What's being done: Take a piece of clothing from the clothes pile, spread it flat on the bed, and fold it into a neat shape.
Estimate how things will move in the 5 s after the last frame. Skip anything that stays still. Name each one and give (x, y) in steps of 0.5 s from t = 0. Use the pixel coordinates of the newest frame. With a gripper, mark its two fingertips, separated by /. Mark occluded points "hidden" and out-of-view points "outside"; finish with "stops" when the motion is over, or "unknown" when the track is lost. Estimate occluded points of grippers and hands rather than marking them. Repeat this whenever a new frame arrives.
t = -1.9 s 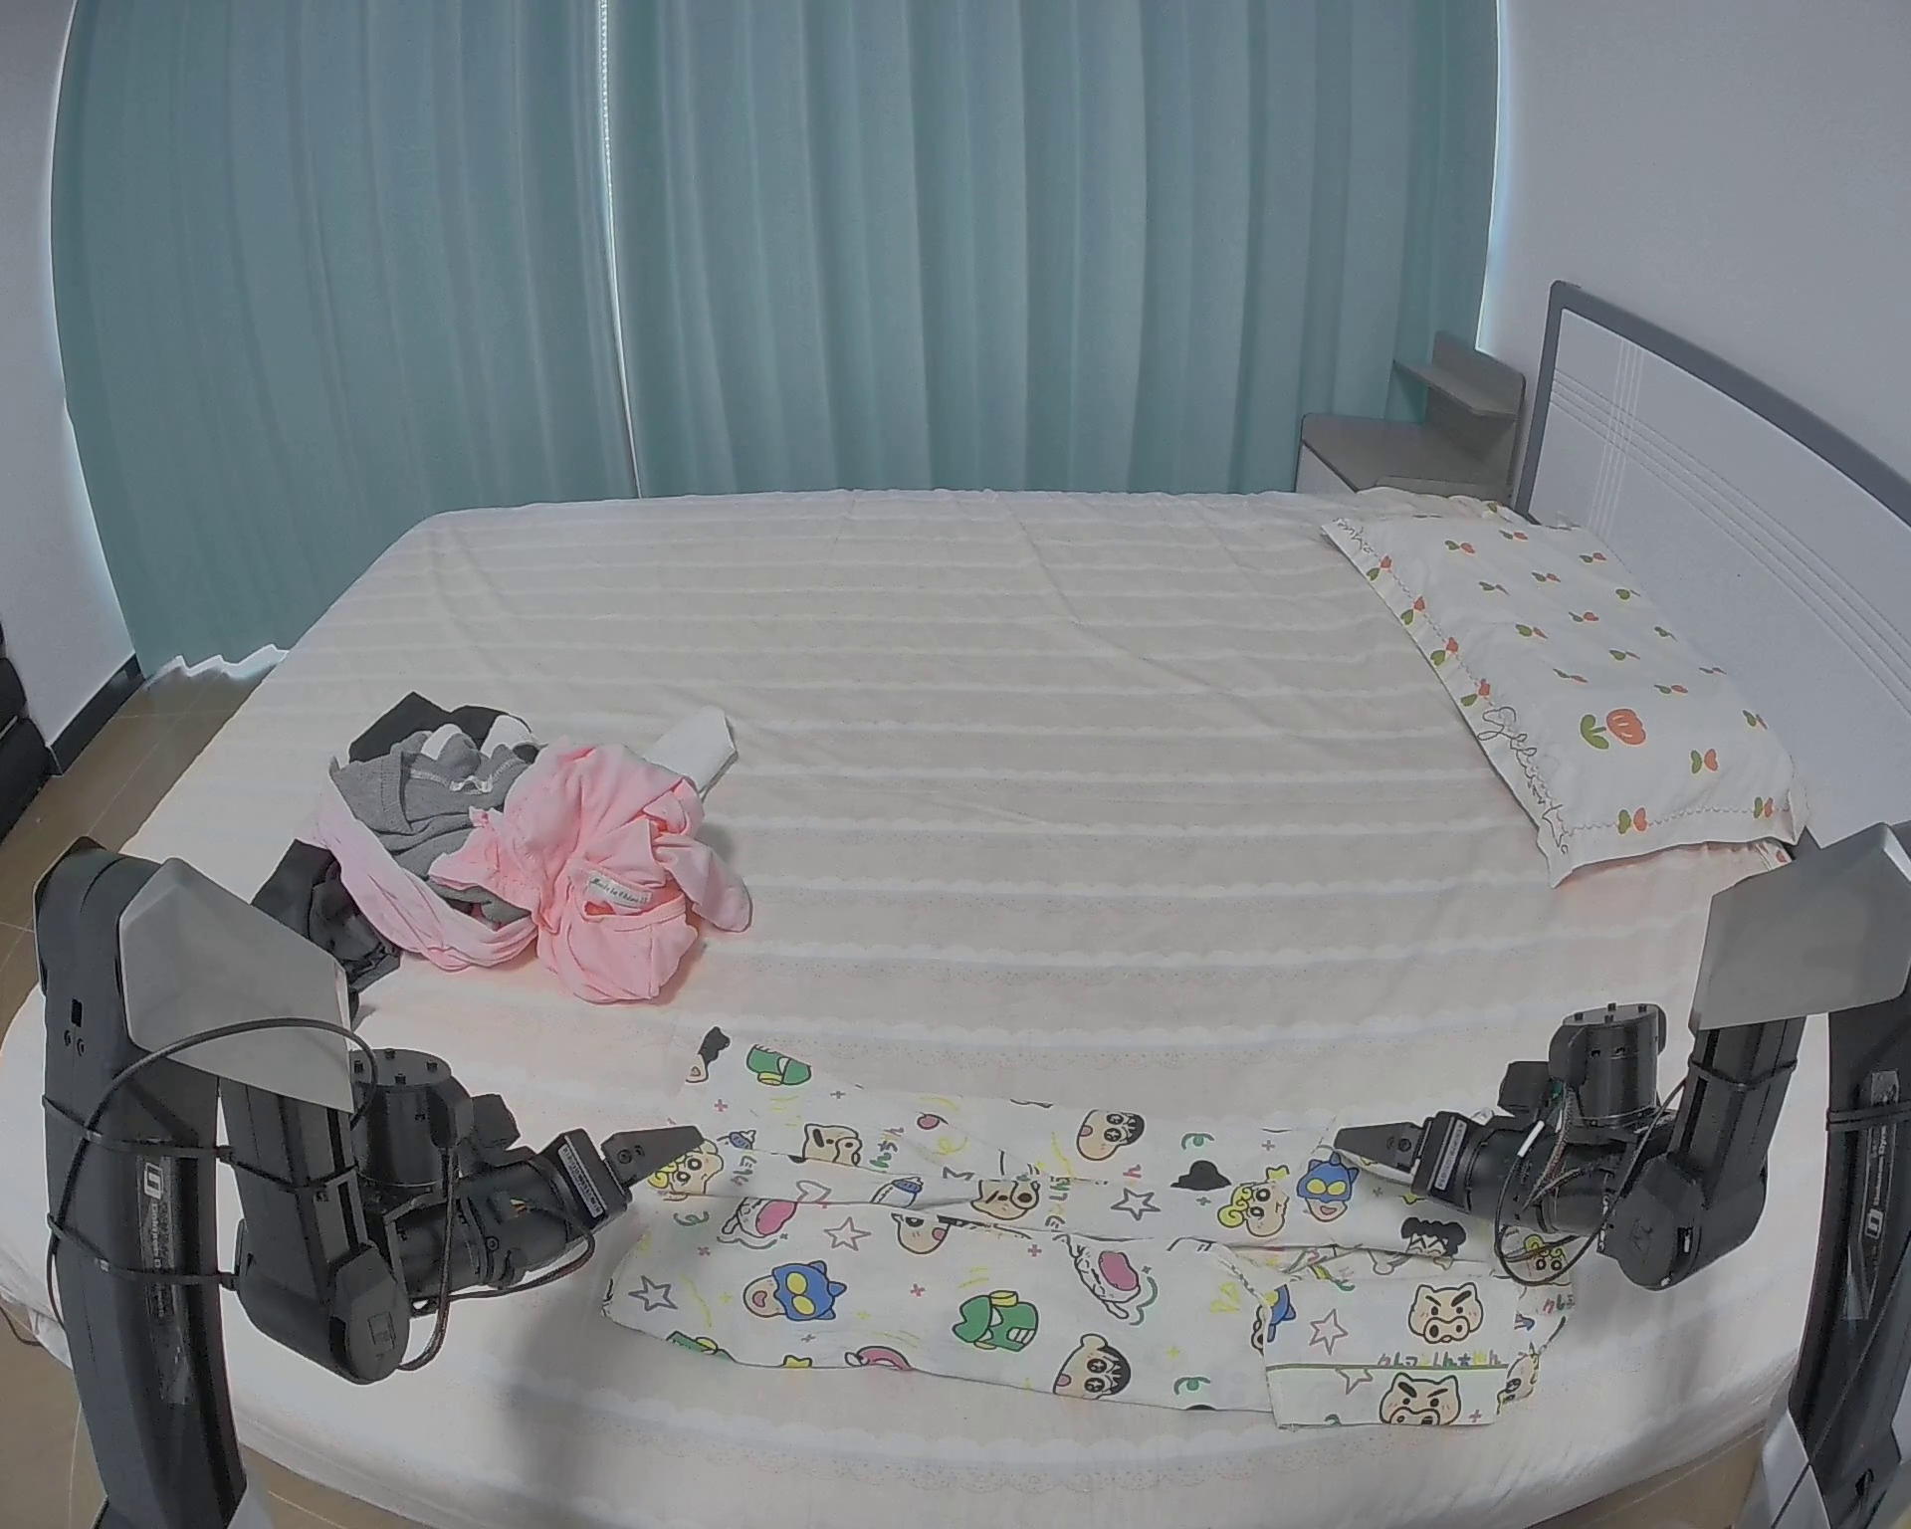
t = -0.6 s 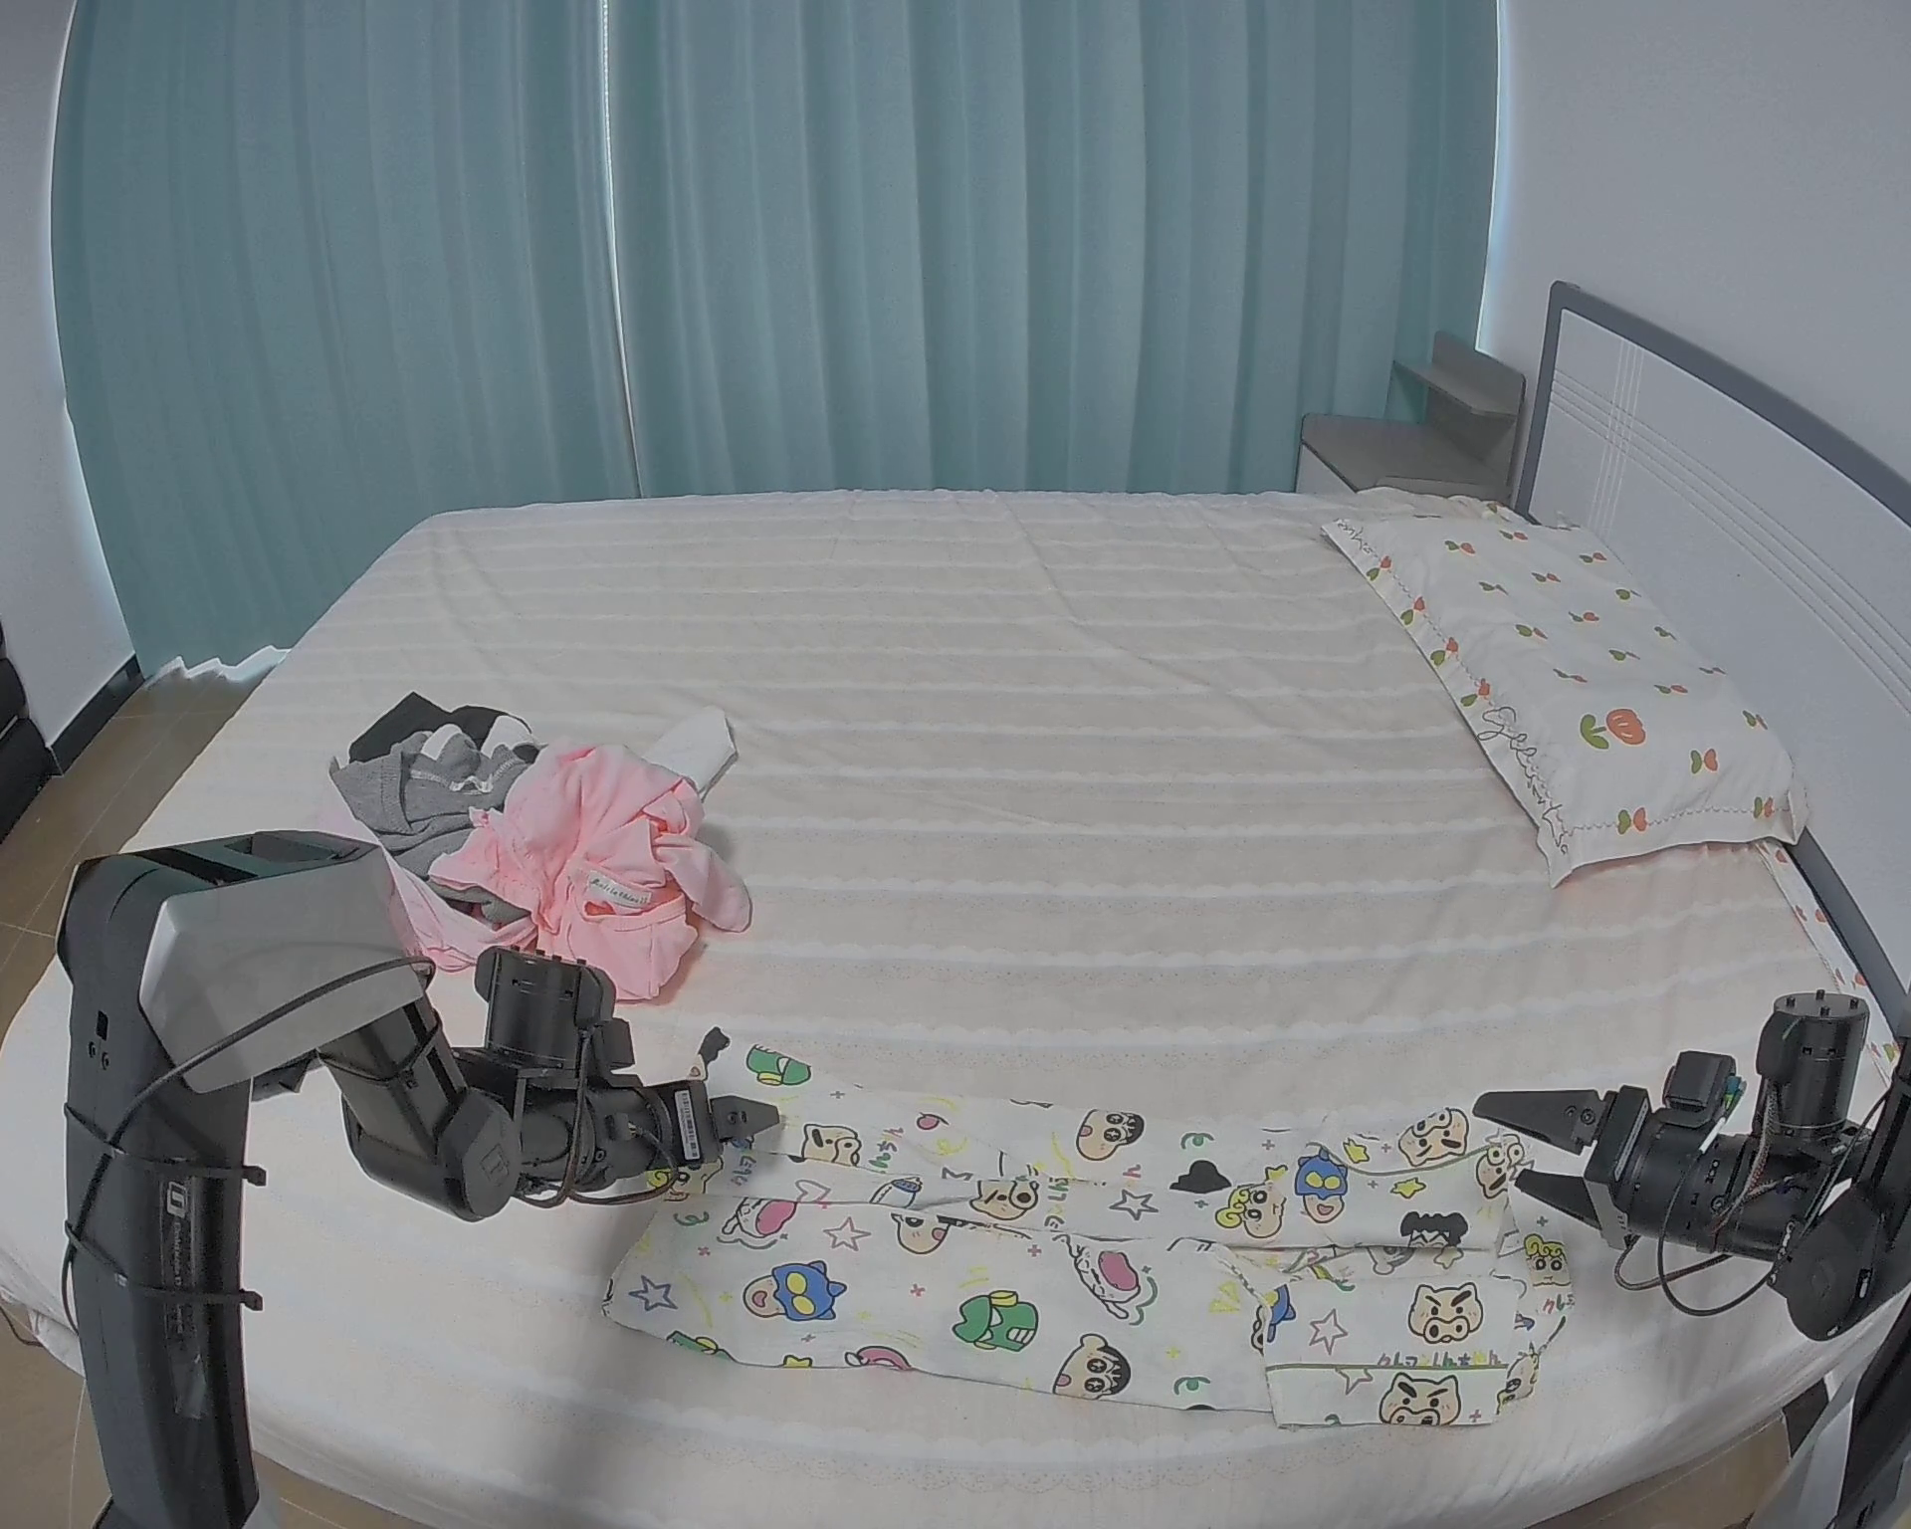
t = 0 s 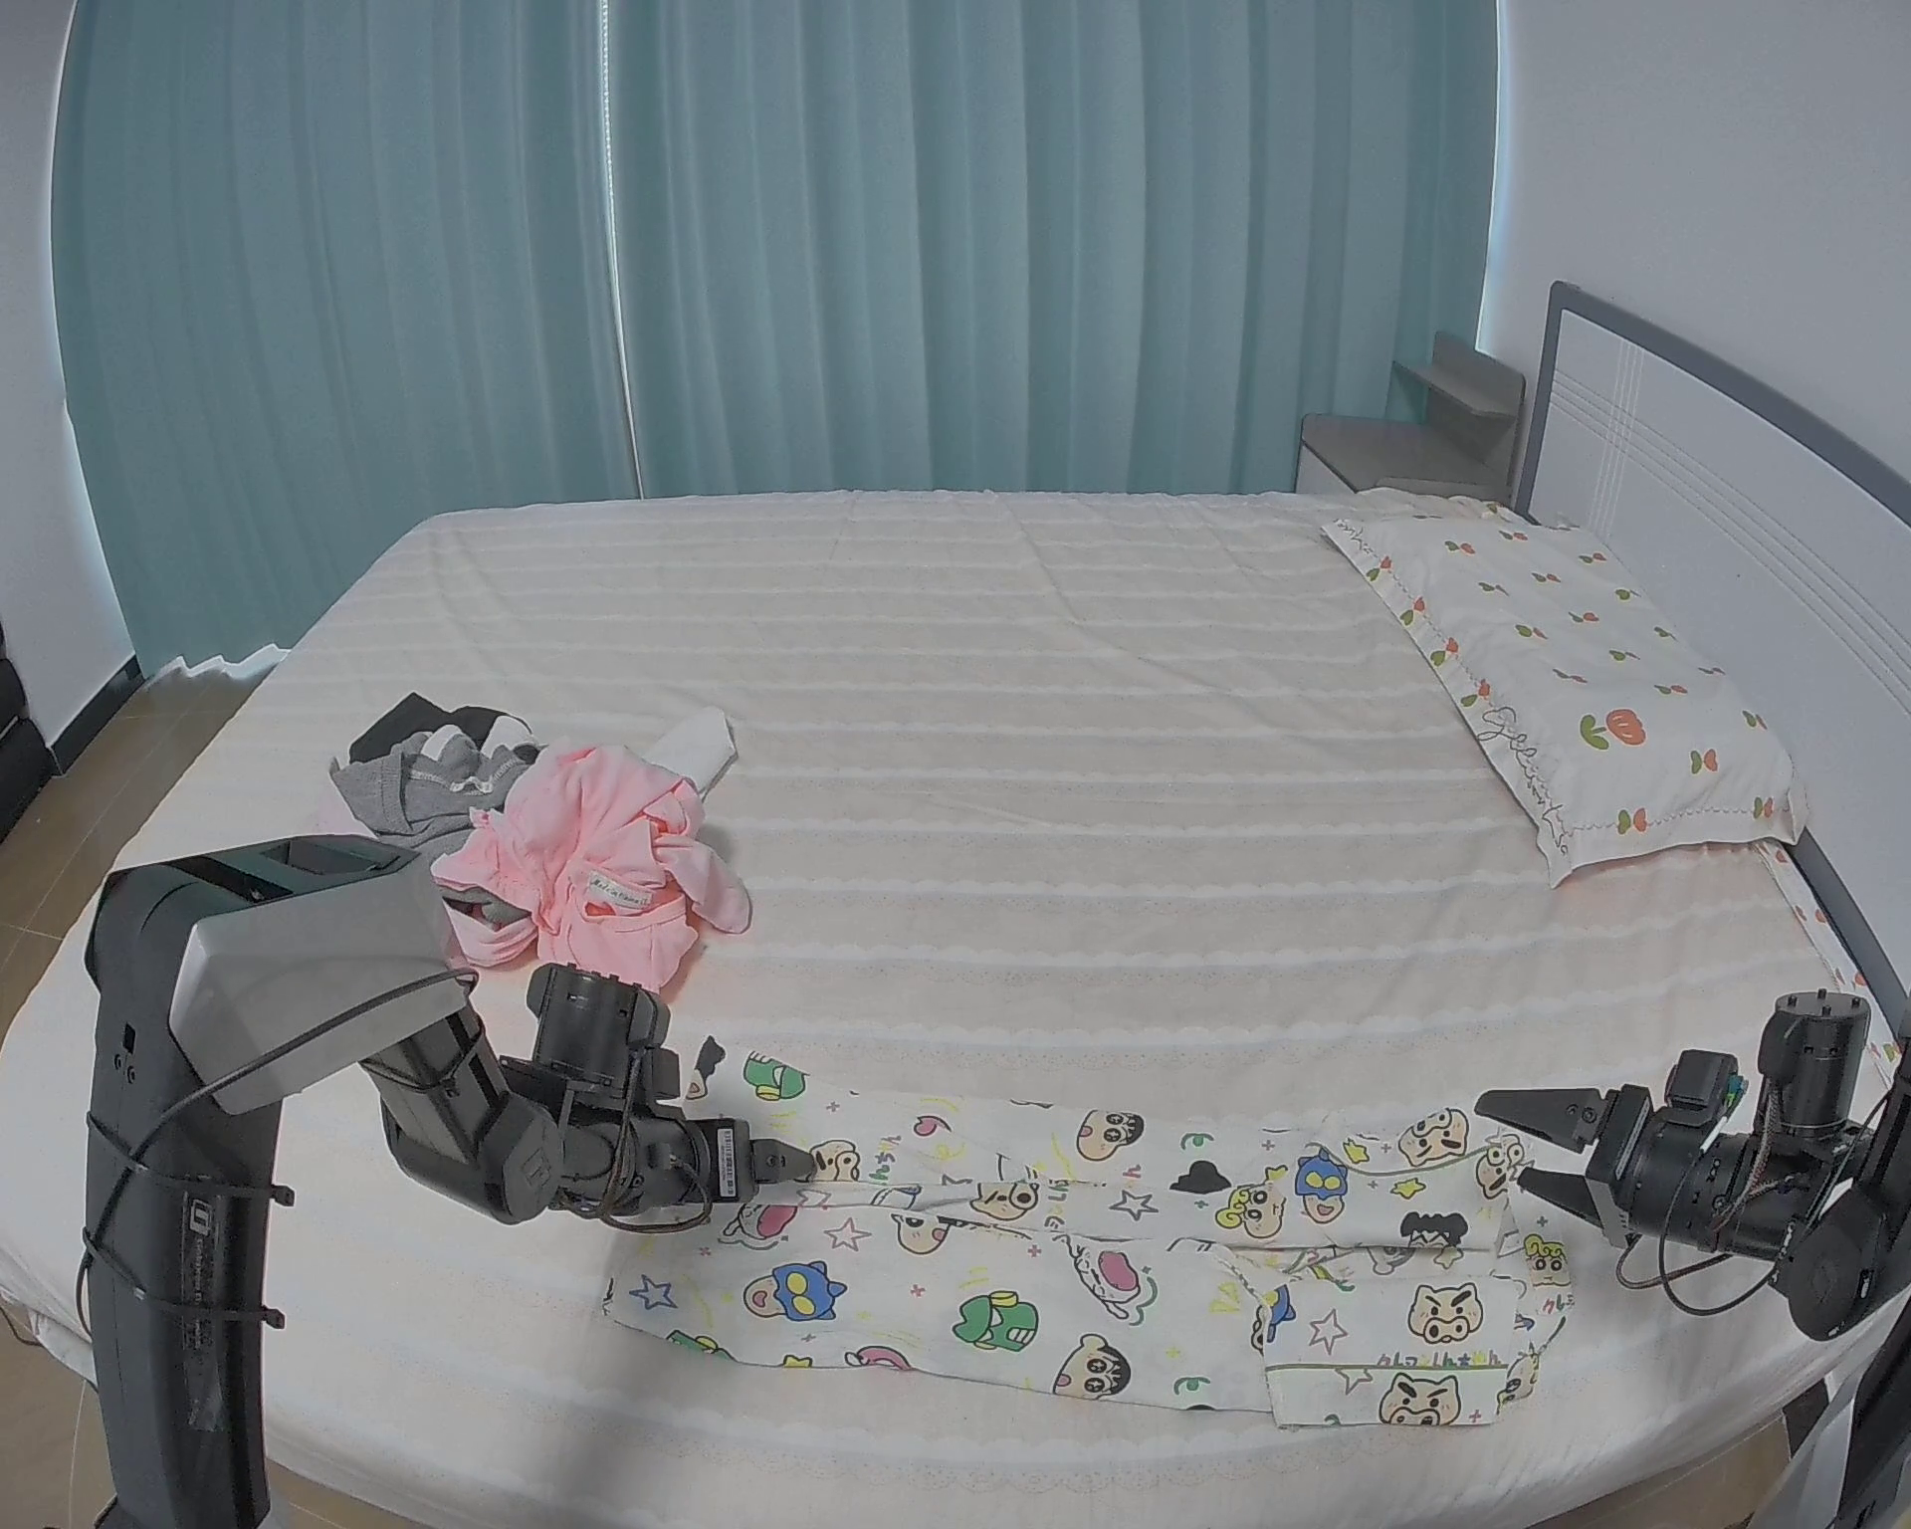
white cartoon-print shirt: (1087, 1245) (1084, 1248) (1069, 1241) (1018, 1227) (872, 1207) (678, 1180) (682, 1175) (763, 1188) (835, 1201) (854, 1203) (864, 1203)
robot's left gripper: (694, 1176)/(809, 1172) (735, 1187)/(770, 1187) (720, 1153)/(727, 1153) (634, 1121)/(640, 1121) (469, 1082)/(475, 1081) (273, 1024)/(279, 1023) (323, 975)/(330, 973) (601, 997)/(610, 996) (839, 1040)/(848, 1038) (918, 1058)/(928, 1056) (863, 1065)/(1024, 1026)
robot's right gripper: (1483, 1103)/(1524, 1175) (1482, 1104)/(1523, 1176) (1483, 1105)/(1523, 1177) (1482, 1105)/(1523, 1178) (1482, 1108)/(1522, 1180) (1482, 1111)/(1523, 1183) (1482, 1112)/(1523, 1184) (1477, 1120)/(1521, 1189) (1470, 1129)/(1517, 1194) stops

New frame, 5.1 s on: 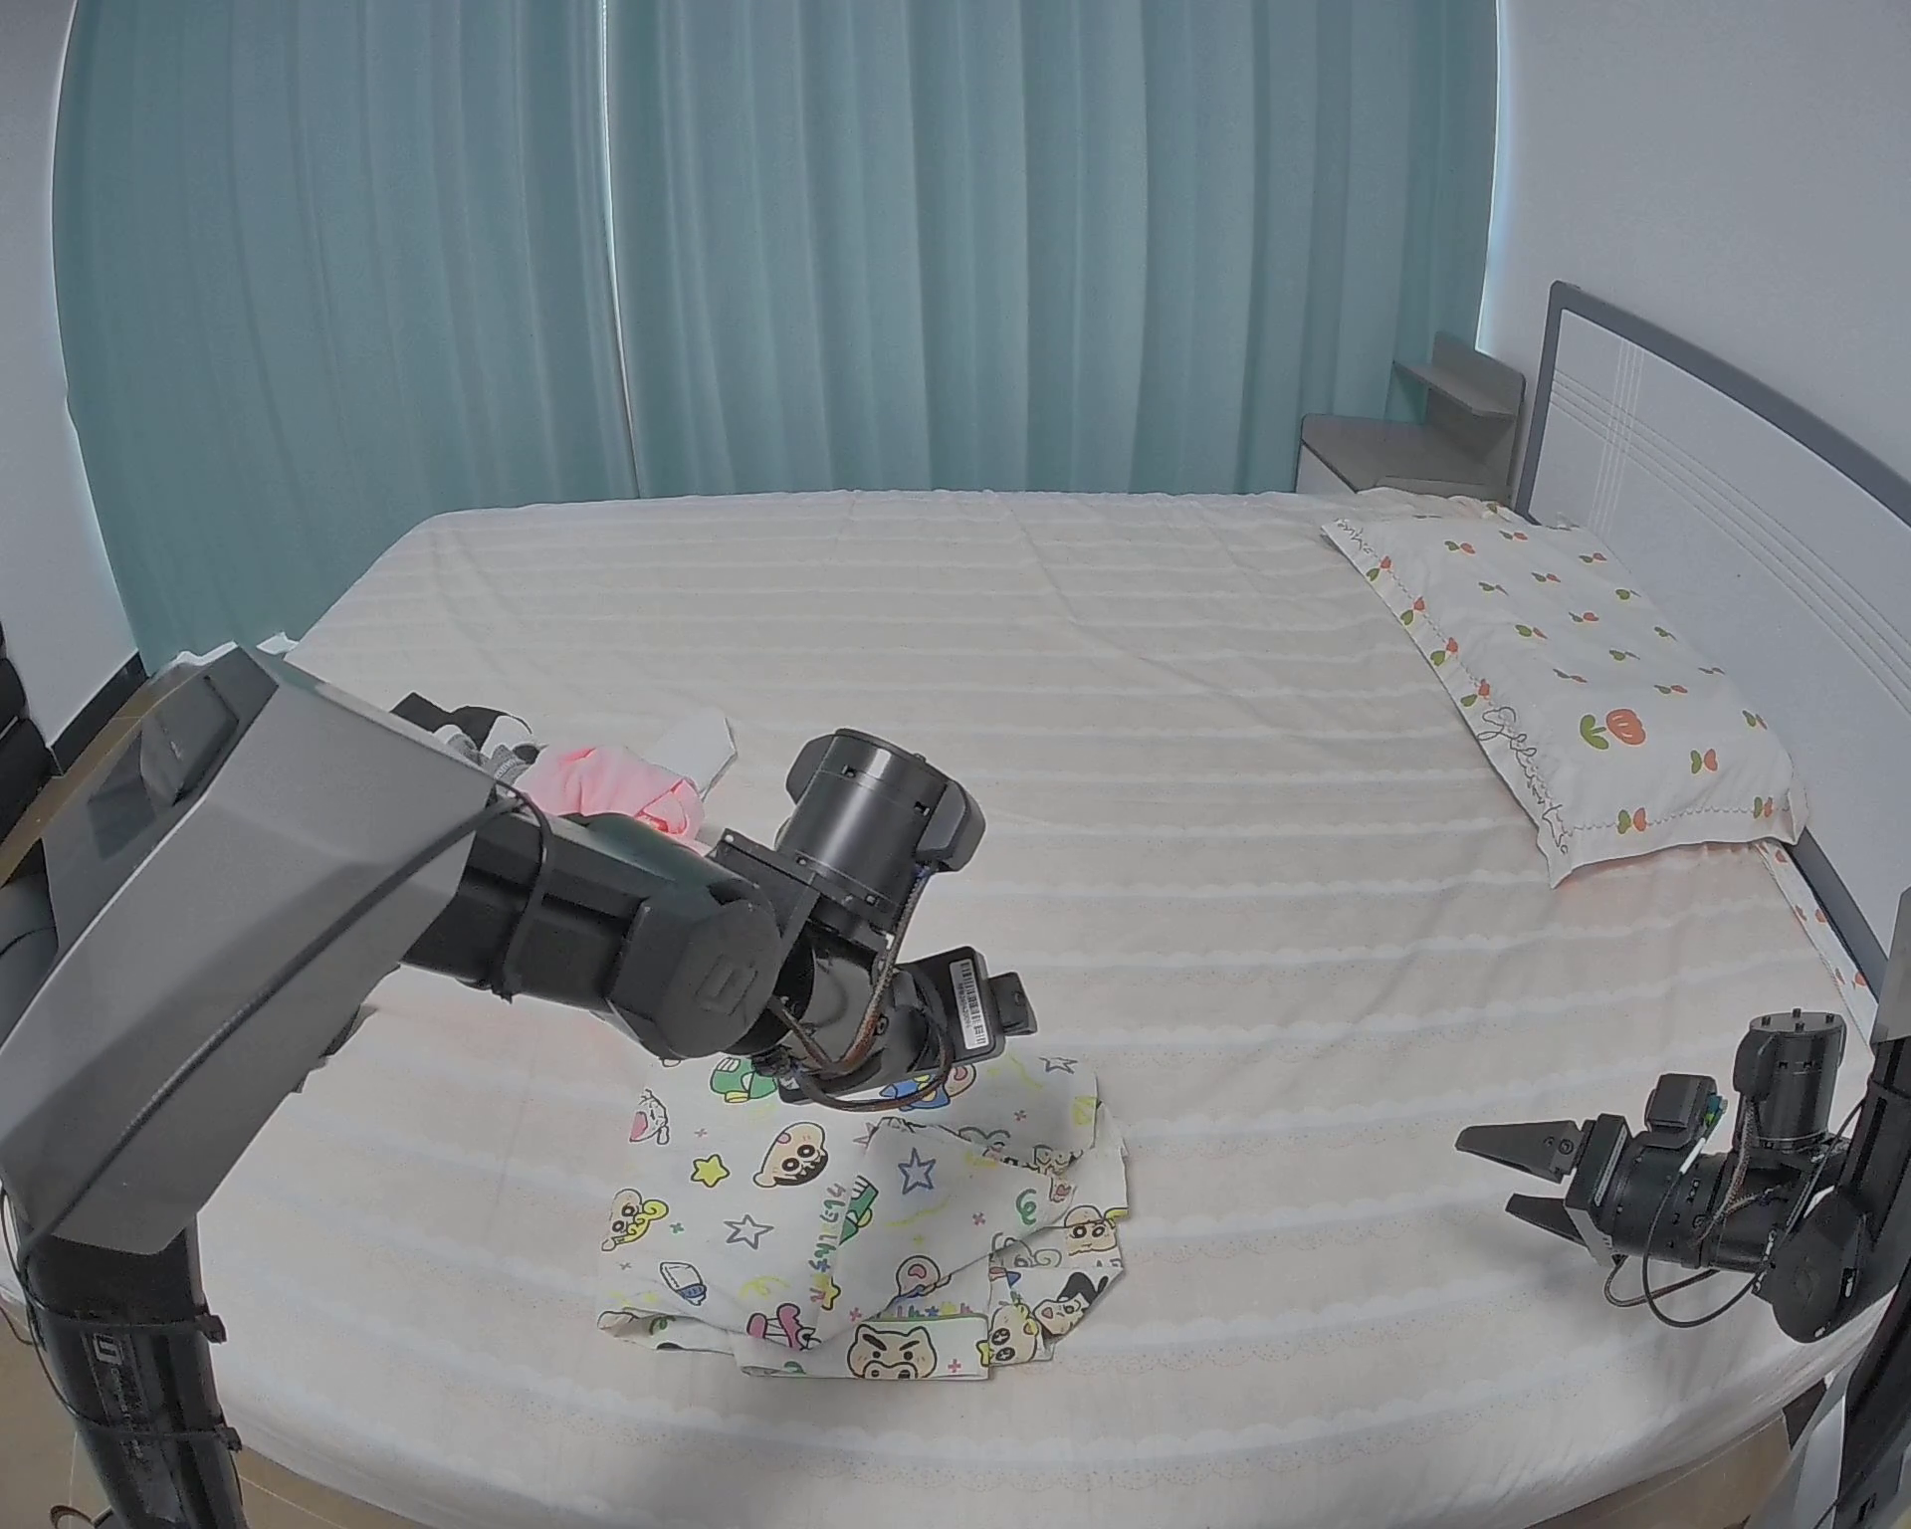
white cartoon-print shirt: (866, 1203) (866, 1191) (885, 1168) (909, 1143) (1019, 1138) (1124, 1140) (1160, 1153) (1162, 1173) (1164, 1193) stops
robot's left gripper: (845, 1070)/(1004, 1027) (749, 1143)/(886, 1060) (747, 1126)/(845, 1002) (727, 1133)/(810, 1007) (702, 1123)/(779, 996) (704, 1121)/(779, 995) (709, 1130)/(781, 1009) (709, 1142)/(783, 1024) stops
robot's right gripper: (1464, 1139)/(1512, 1202) (1461, 1143)/(1509, 1206) (1461, 1136)/(1510, 1197) (1367, 1088)/(1435, 1131) (1312, 1079)/(1412, 1123) (1198, 1062)/(1331, 1081) (1180, 1099)/(1318, 1077) (1235, 1131)/(1371, 1100) (1333, 1224)/(1470, 1179) (1396, 1223)/(1530, 1192) (1332, 1271)/(1442, 1260)

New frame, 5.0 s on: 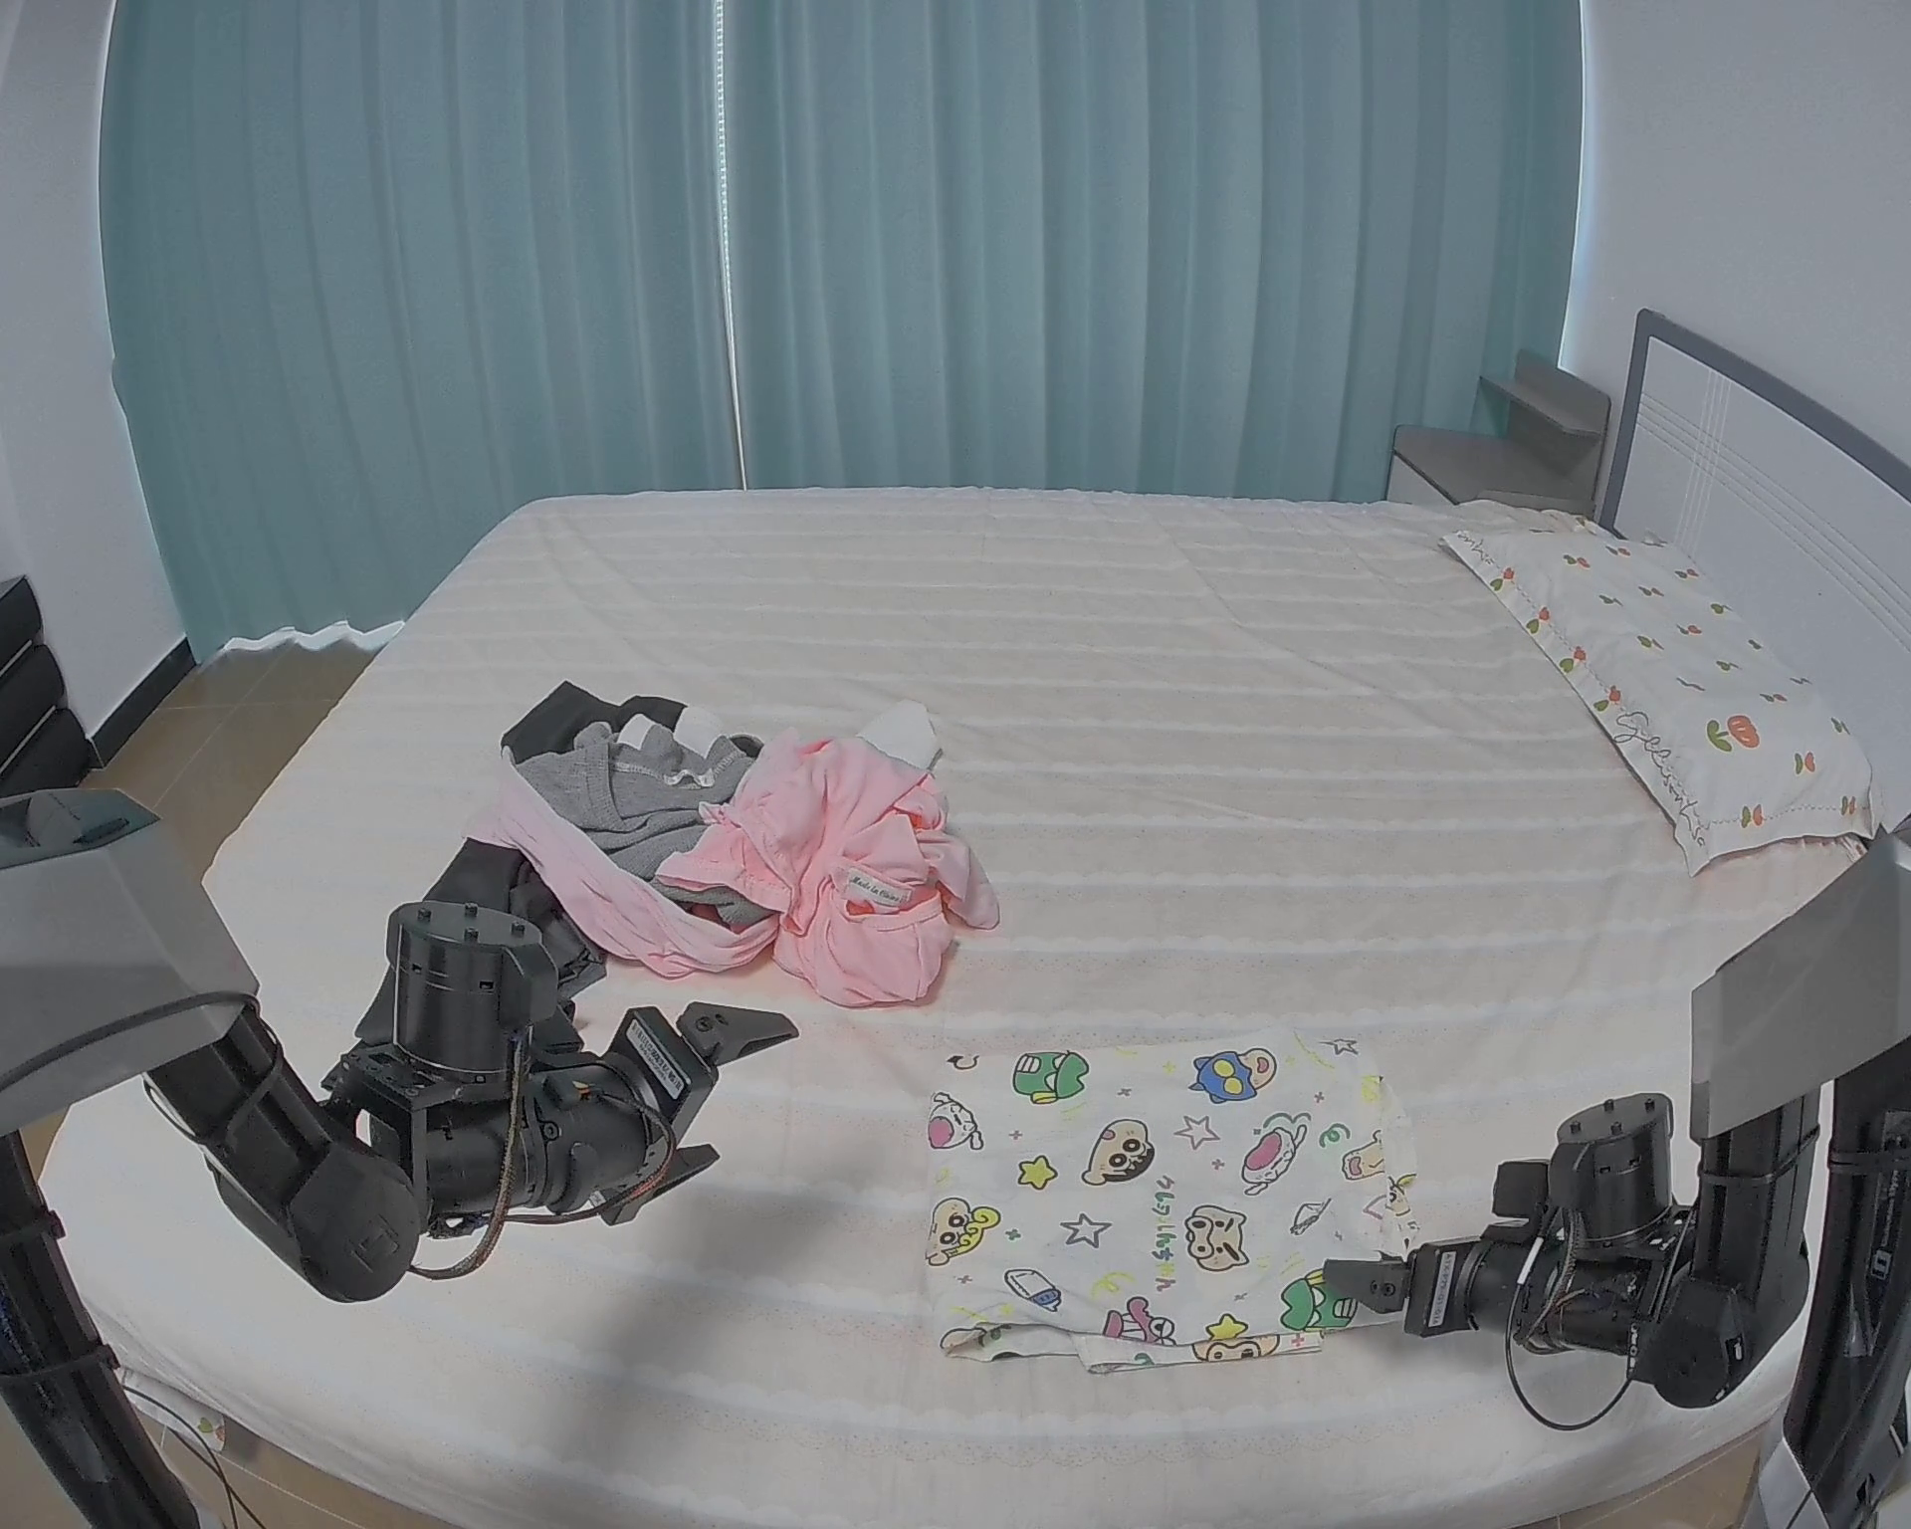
robot's left gripper: (712, 1150)/(787, 1033) (712, 1150)/(787, 1033) (712, 1151)/(787, 1034) (713, 1153)/(789, 1037) (714, 1155)/(789, 1039) (718, 1162)/(793, 1047) (740, 1163)/(811, 1052) (740, 1183)/(813, 1074) (741, 1183)/(814, 1074) (741, 1183)/(814, 1075) (791, 1163)/(884, 1068)
robot's right gripper: (1332, 1271)/(1442, 1260) (1365, 1321)/(1393, 1319) (1390, 1304)/(1394, 1304) (1400, 1327)/(1404, 1327) (1360, 1309)/(1462, 1312) (1362, 1087)/(1457, 1116) (1288, 1018)/(1376, 1059) (1329, 1042)/(1344, 1051) (1356, 1026)/(1359, 1028) (1364, 1020)/(1375, 1027) (1355, 1070)/(1439, 1116)

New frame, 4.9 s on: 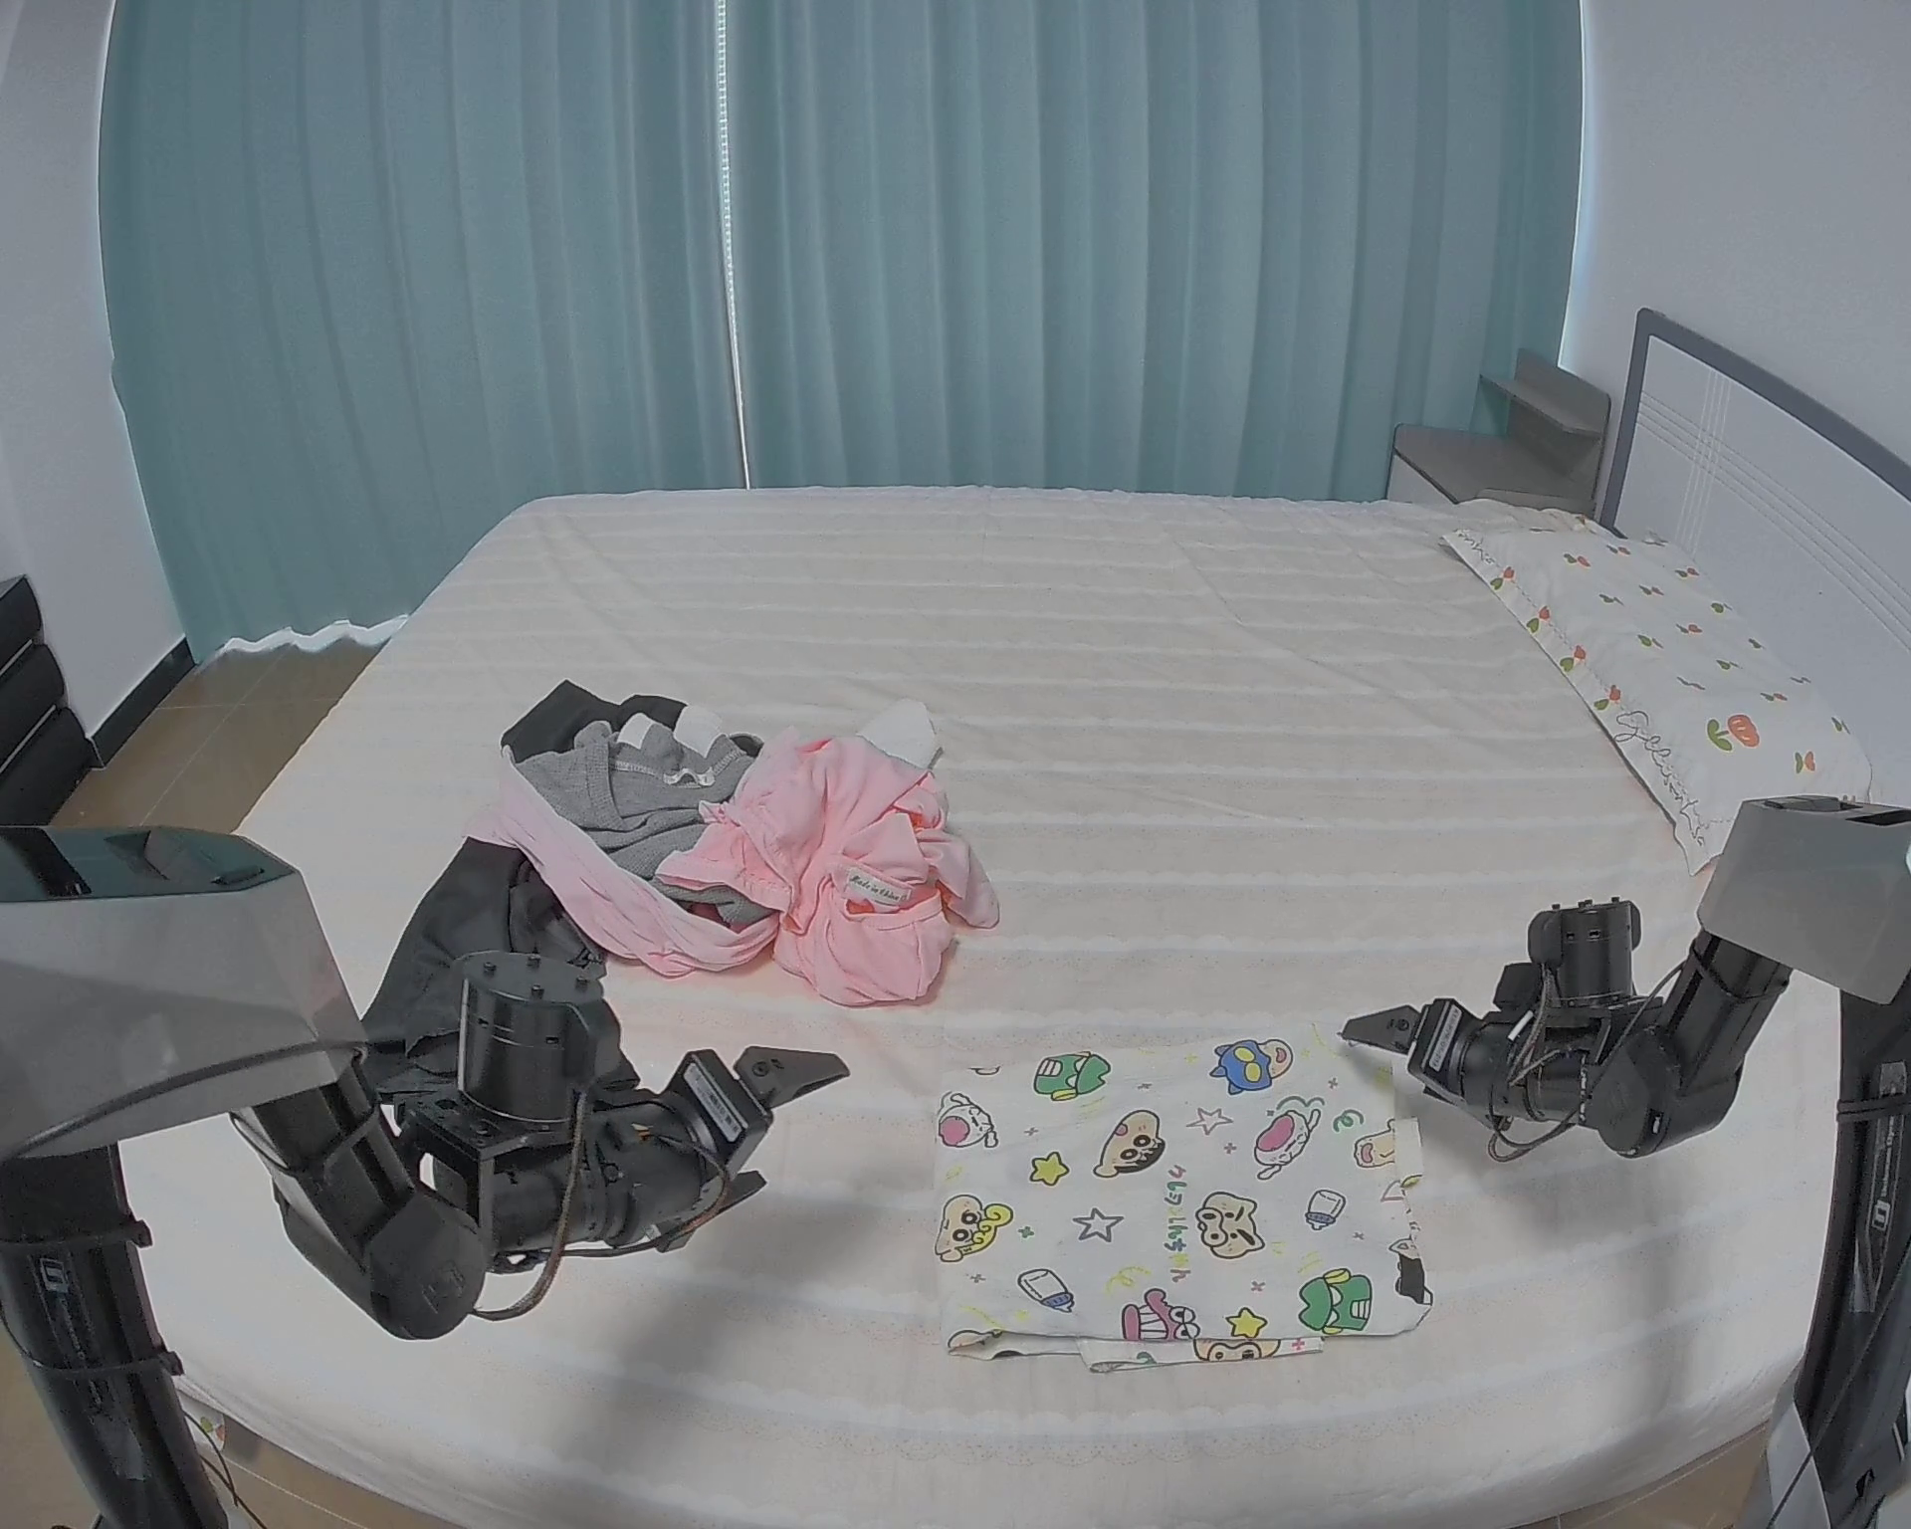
white cartoon-print shirt: (1176, 1198) (1176, 1198) (1176, 1198) (1176, 1198) (1167, 1207) (1158, 1209) (1148, 1211) (1137, 1212) stops
robot's left gripper: (770, 1173)/(854, 1071) (844, 1179)/(967, 1135) (906, 1212)/(1036, 1187) (976, 1186)/(1029, 1176) (976, 1186)/(985, 1184) (948, 1185)/(957, 1183) (931, 1185)/(940, 1183) (916, 1190)/(925, 1188) (914, 1190)/(923, 1187) (855, 1207)/(969, 1177) (748, 1097)/(877, 1046)
robot's right gripper: (1352, 1042)/(1431, 1094) (1345, 1146)/(1437, 1168) (1299, 1164)/(1394, 1175) (1280, 1185)/(1340, 1189) (1310, 1186)/(1316, 1186) (1311, 1184)/(1317, 1185) (1309, 1183)/(1314, 1184) (1310, 1182)/(1315, 1183) (1312, 1183)/(1318, 1184) (1277, 1162)/(1362, 1171) (1375, 1055)/(1470, 1077)

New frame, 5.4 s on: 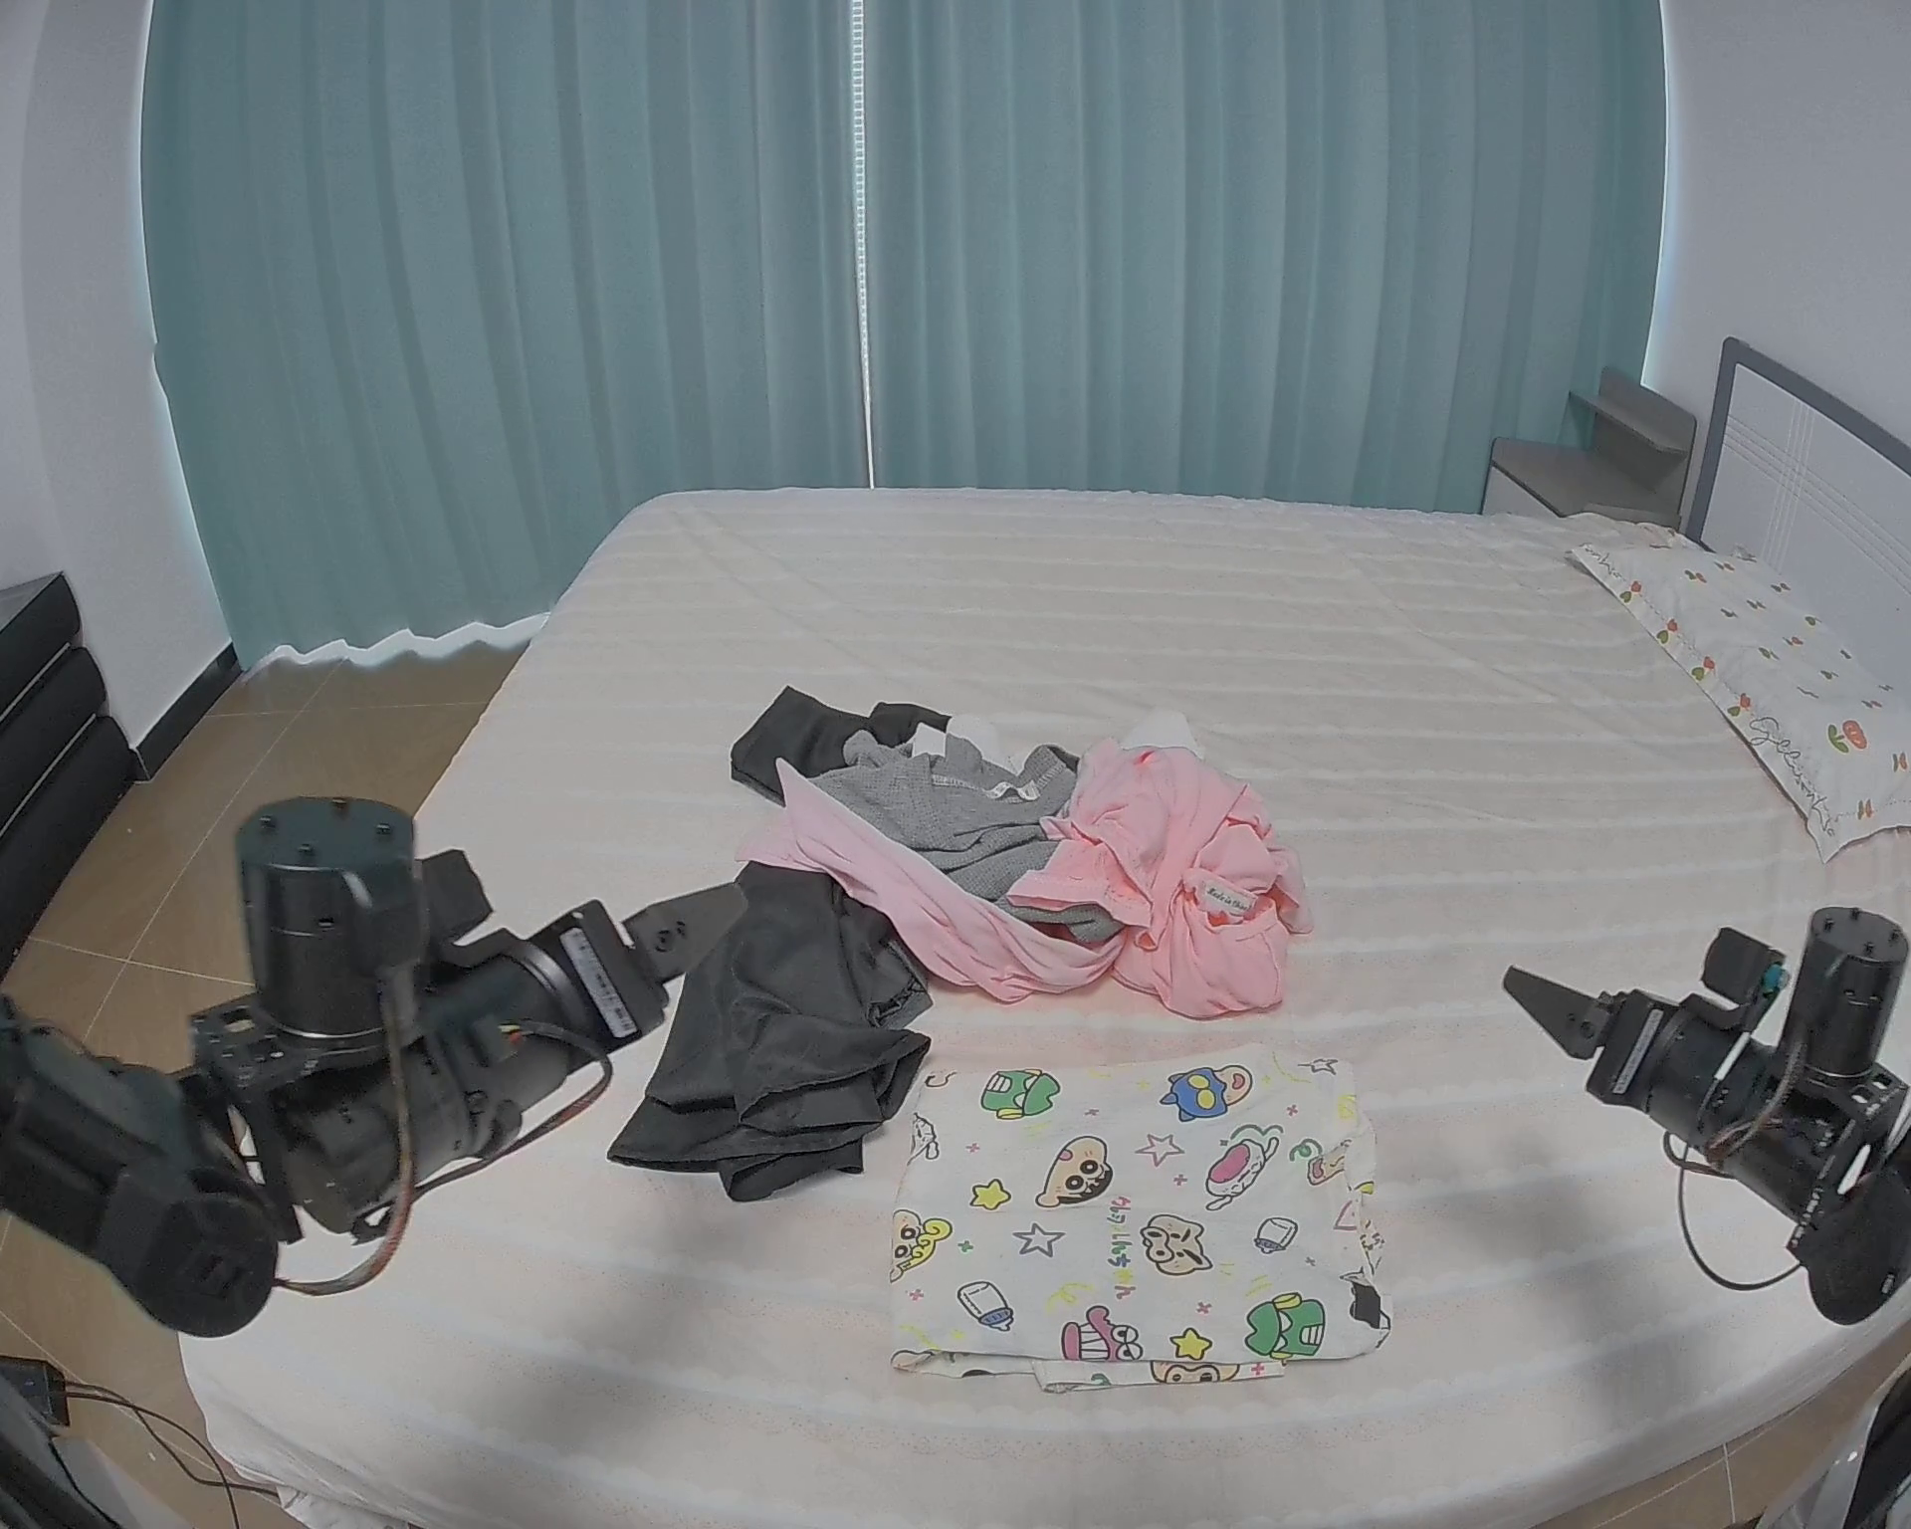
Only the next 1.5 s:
robot's left gripper: (570, 969)/(705, 892) (253, 944)/(360, 871) outside/(52, 1052) outside/(13, 1170)
robot's right gripper: (1532, 968)/(1618, 995) (1695, 1044)/(1764, 1052) (1775, 1268)/(1866, 1199) (1829, 1260)/outside

